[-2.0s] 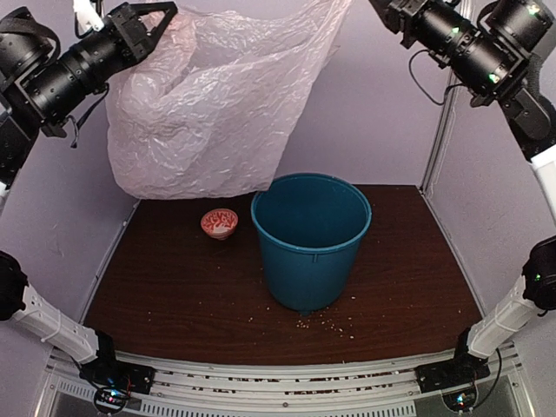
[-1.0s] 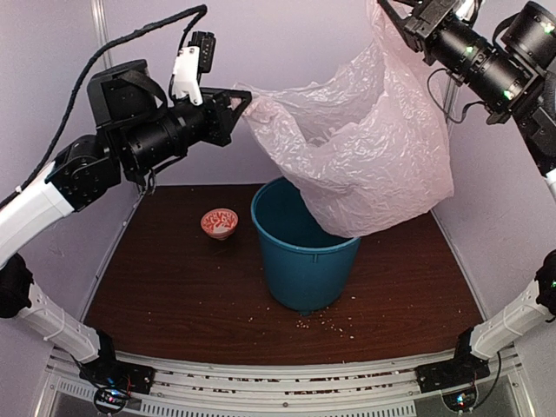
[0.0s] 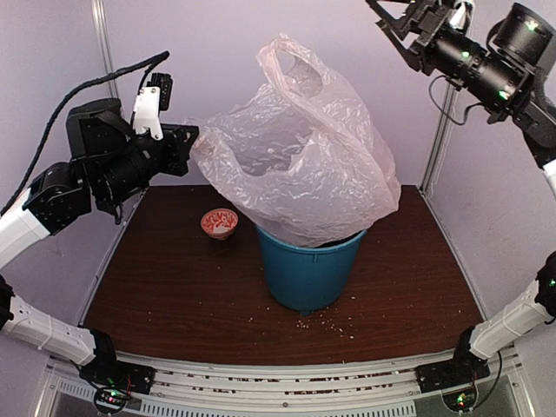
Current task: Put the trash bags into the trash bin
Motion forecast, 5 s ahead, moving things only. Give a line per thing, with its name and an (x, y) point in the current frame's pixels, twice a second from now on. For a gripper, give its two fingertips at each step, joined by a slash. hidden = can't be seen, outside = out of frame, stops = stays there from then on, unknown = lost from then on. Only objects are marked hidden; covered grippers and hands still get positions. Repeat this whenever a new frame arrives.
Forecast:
pink plastic trash bag: (306, 158) (306, 161) (306, 168) (297, 167) (284, 173) (280, 180) (278, 177) (275, 186) (279, 187) (276, 183) (279, 182)
robot's left gripper: (196, 130)/(196, 130) (180, 119)/(180, 119) (193, 121)/(193, 121) (194, 131)/(194, 131) (196, 129)/(196, 129) (193, 118)/(193, 118) (198, 119)/(198, 119) (199, 119)/(199, 119) (199, 120)/(199, 120) (202, 119)/(202, 119) (214, 139)/(214, 139)
robot's right gripper: outside/(380, 22) (414, 65)/(433, 86) (409, 137)/(427, 150) (405, 177)/(421, 188) (373, 182)/(382, 189) (329, 179)/(333, 182) (322, 194)/(330, 197) (344, 161)/(361, 169) (376, 194)/(385, 196) (329, 200)/(336, 201) (330, 189)/(343, 191)

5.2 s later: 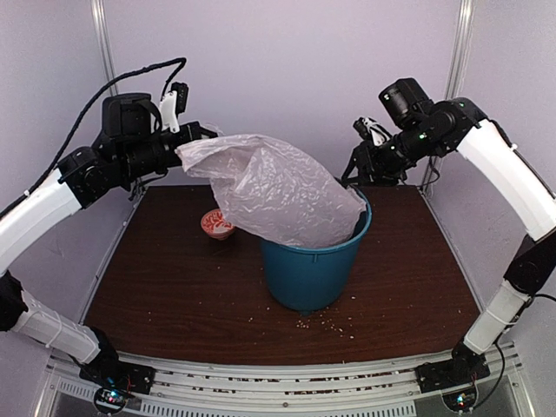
pink plastic trash bag: (278, 189) (280, 185) (288, 181) (288, 184) (289, 183) (291, 184) (296, 191) (301, 201) (302, 204) stops
robot's left gripper: (216, 137)/(216, 137) (234, 129)/(234, 129) (249, 110)/(249, 110) (253, 128)/(253, 128) (252, 126)/(252, 126) (255, 130)/(255, 130) (255, 130)/(255, 130) (250, 155)/(250, 155) (260, 163)/(260, 163) (259, 159)/(259, 159) (254, 155)/(254, 155)
robot's right gripper: (345, 180)/(360, 183) (376, 167)/(387, 170) (342, 205)/(348, 207) (315, 214)/(323, 215) (339, 176)/(354, 180) (354, 196)/(371, 198) (331, 204)/(345, 203) (336, 197)/(360, 195) (334, 155)/(352, 155) (291, 161)/(310, 153) (301, 171)/(318, 162)

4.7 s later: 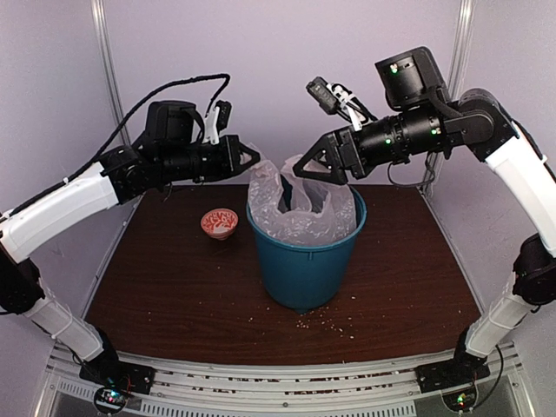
pink plastic trash bag: (301, 208) (301, 208) (304, 206) (308, 208) (312, 202) (310, 206) (306, 220) (303, 225) (304, 223) (305, 222) (307, 227)
robot's left gripper: (258, 158)/(258, 158) (253, 154)/(253, 154) (254, 148)/(254, 148) (246, 188)/(246, 188) (235, 177)/(235, 177) (237, 193)/(237, 193) (237, 232)/(237, 232) (238, 248)/(238, 248) (230, 238)/(230, 238) (226, 227)/(226, 227) (238, 254)/(238, 254)
robot's right gripper: (296, 170)/(313, 162) (305, 173)/(318, 166) (337, 164)/(337, 164) (356, 161)/(356, 161) (379, 150)/(380, 150) (380, 162)/(381, 163) (394, 205)/(394, 205) (385, 223)/(385, 223) (373, 224)/(373, 224) (385, 221)/(385, 221) (385, 262)/(385, 262)

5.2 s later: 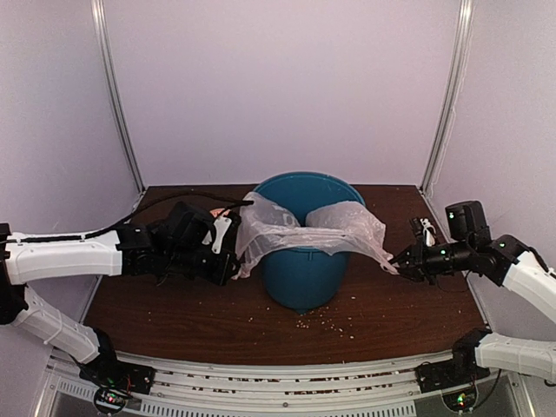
pink plastic trash bag: (308, 231) (308, 233) (306, 231) (304, 230) (302, 230) (301, 230) (301, 229) (300, 224) (299, 218) (302, 215) (305, 215)
robot's left gripper: (240, 267)/(240, 267) (235, 261)/(235, 261) (224, 238)/(231, 240) (212, 235)/(228, 251) (221, 216)/(237, 239) (199, 210)/(220, 237) (230, 214)/(245, 234) (237, 204)/(237, 204) (243, 179)/(243, 179) (253, 189)/(253, 189) (260, 206)/(260, 206)
robot's right gripper: (385, 267)/(386, 267) (392, 266)/(393, 266) (393, 246)/(401, 250) (407, 224)/(420, 229) (391, 243)/(407, 245) (367, 261)/(382, 256) (377, 248)/(387, 245) (381, 213)/(382, 213) (372, 183)/(372, 183) (359, 181)/(359, 181) (353, 205)/(353, 205)

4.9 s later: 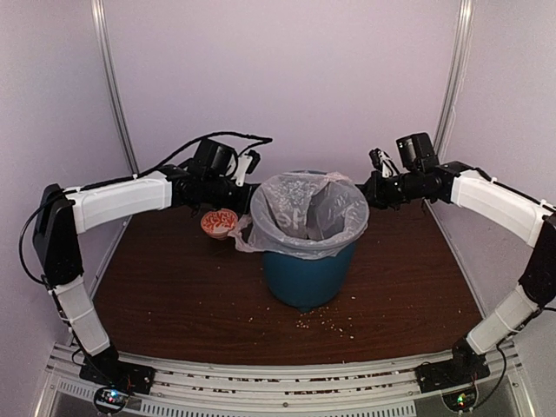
robot's left gripper: (260, 202)/(260, 202) (264, 203)/(264, 203) (273, 201)/(273, 201) (260, 229)/(260, 229) (236, 211)/(248, 212) (225, 243)/(241, 239) (249, 273)/(263, 270) (244, 286)/(257, 286) (234, 282)/(248, 284) (223, 262)/(239, 267) (213, 221)/(230, 221)
robot's right gripper: (353, 200)/(353, 200) (346, 213)/(346, 214) (342, 222)/(342, 222) (345, 235)/(345, 235) (361, 223)/(368, 228) (364, 236)/(377, 248) (354, 260)/(364, 272) (354, 271)/(364, 280) (356, 275)/(366, 284) (367, 257)/(382, 267) (382, 181)/(398, 192)

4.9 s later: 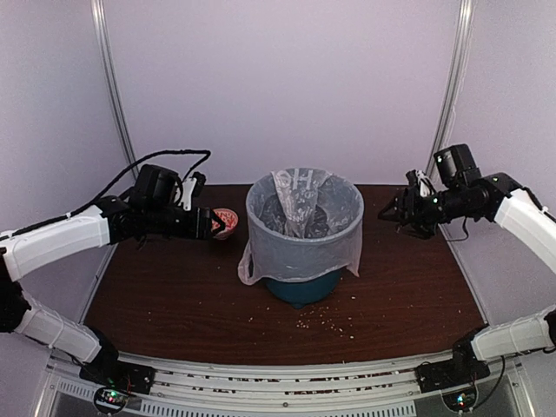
pink plastic trash bag: (302, 226) (302, 226) (302, 226) (312, 231) (339, 256) (346, 263) (346, 263) (343, 261) (340, 257) stops
teal trash bin: (304, 235) (304, 235) (304, 235) (314, 240) (343, 259) (350, 264) stops
robot's left gripper: (208, 226)/(225, 227) (230, 224)/(245, 224) (241, 211)/(256, 211) (261, 217)/(274, 219) (276, 258)/(290, 263) (241, 261)/(261, 265) (228, 265)/(248, 268) (223, 267)/(243, 269) (219, 269)/(239, 271) (224, 255)/(243, 258) (248, 242)/(262, 247)
robot's right gripper: (379, 216)/(396, 228) (362, 168)/(375, 173) (342, 176)/(352, 179) (334, 181)/(342, 183) (335, 209)/(342, 208) (342, 255)/(345, 254) (340, 276)/(340, 276) (337, 307)/(337, 307) (330, 320)/(330, 319) (330, 322)/(330, 322) (332, 311)/(333, 311)

